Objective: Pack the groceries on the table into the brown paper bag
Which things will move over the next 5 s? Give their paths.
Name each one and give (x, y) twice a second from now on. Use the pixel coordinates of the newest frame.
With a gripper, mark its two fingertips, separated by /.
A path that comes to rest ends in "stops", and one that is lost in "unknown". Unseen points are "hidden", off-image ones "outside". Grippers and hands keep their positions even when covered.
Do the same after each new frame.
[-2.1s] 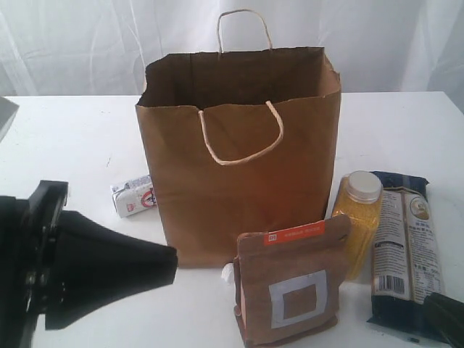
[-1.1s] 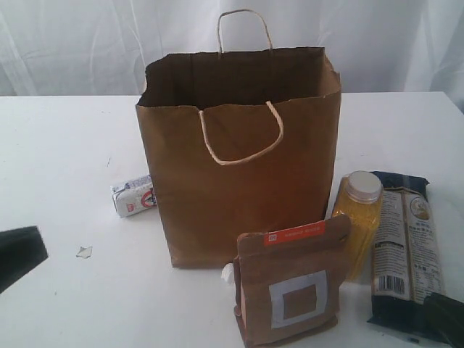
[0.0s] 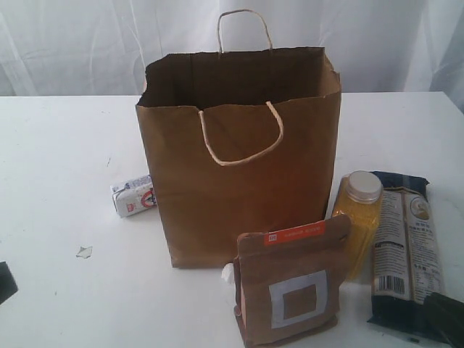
robot's left gripper: outside outside (3, 295)/(5, 297) outside outside stops
robot's right gripper: (427, 305)/(427, 305) (427, 305)/(427, 305) (427, 305)/(427, 305) (427, 305)/(427, 305) (427, 305)/(427, 305) (427, 305)/(427, 305) (426, 303)/(426, 303) outside outside (460, 175)/outside (358, 160)/(430, 159)

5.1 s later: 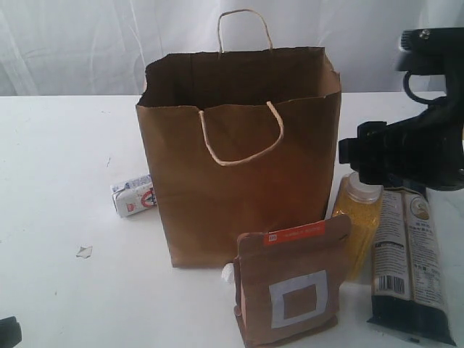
yellow grain bottle: (356, 225) (356, 225) (356, 225) (361, 227) (368, 232) (366, 232) (392, 169) (390, 54) (319, 20) (301, 45) (303, 70)
robot's right gripper: (354, 158)/(425, 158) (349, 163)/(418, 170) (333, 191)/(397, 198) (321, 202)/(381, 208) (349, 226)/(400, 225) (336, 213)/(379, 207) (359, 178)/(407, 175) outside outside (271, 2)/outside (278, 53)/(324, 46)

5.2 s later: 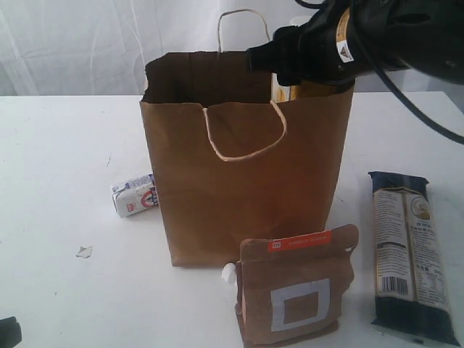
yellow grain bottle: (304, 80) (300, 87) (276, 143) (267, 165) stops
brown paper bag: (244, 154) (250, 154) (254, 161) (255, 164) stops
robot's right gripper: (277, 59)/(323, 53) (268, 70)/(316, 59) (273, 62)/(326, 51) (311, 30)/(371, 12) (459, 136)/outside (446, 210)/outside (401, 252)/(456, 254) (398, 233)/outside (385, 274)/(412, 209) (314, 296)/(317, 220) (288, 283)/(289, 220)

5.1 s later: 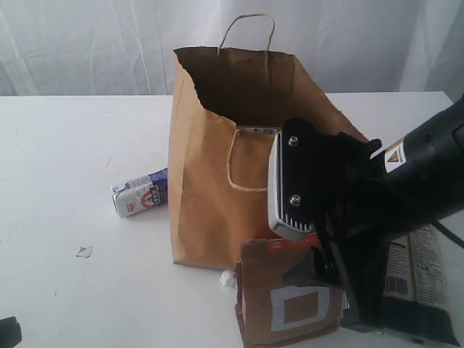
brown pouch with orange label: (294, 286) (295, 294) (299, 298) (279, 244) (229, 120) (213, 33) (237, 1) (271, 26) (298, 65) (303, 95) (293, 124)
robot's right gripper: (288, 282)/(289, 223) (301, 299)/(301, 263) (303, 311)/(302, 266) (300, 264)/(300, 262) (257, 118)/(257, 116) outside outside outside (319, 7)/(320, 6) (338, 47)/(338, 46) (306, 91)/(307, 90)

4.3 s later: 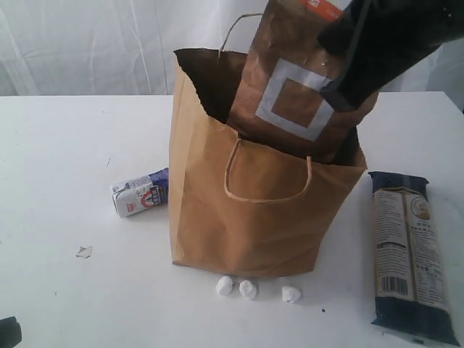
brown pouch with orange label: (308, 81) (298, 111) (289, 135) (253, 160) (245, 165) (245, 165) (245, 165) (244, 165) (243, 164) (241, 162) (236, 158)
brown paper bag: (254, 167) (254, 167) (254, 167) (254, 167) (254, 167) (254, 167) (254, 167) (255, 167) (256, 165) (257, 162) (252, 157)
robot's right gripper: (329, 36)/(330, 35) (322, 69)/(323, 68) (292, 113)/(293, 112) (273, 121)/(297, 78) outside (457, 124)/outside (378, 285)/(431, 275) (307, 303)/(350, 289) (280, 289)/(320, 277) (268, 278)/(305, 265) (259, 273)/(295, 259)

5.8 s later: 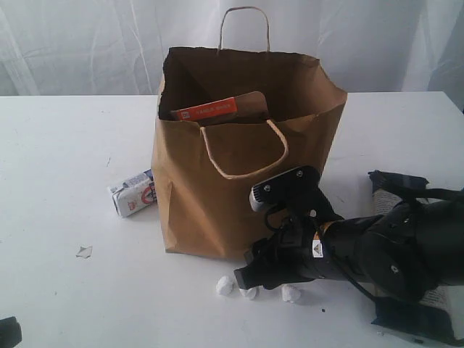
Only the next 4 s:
small white lump: (291, 294) (291, 294) (291, 294) (291, 294) hidden hidden hidden (311, 183) (312, 36)
robot's right gripper: (249, 260)/(284, 243) (246, 236)/(281, 220) (278, 241)/(319, 229) (300, 300)/(334, 283) (277, 296)/(309, 279) (280, 305)/(304, 291) (286, 283)/(293, 280) (317, 210)/(325, 207) (283, 44)/(291, 41)

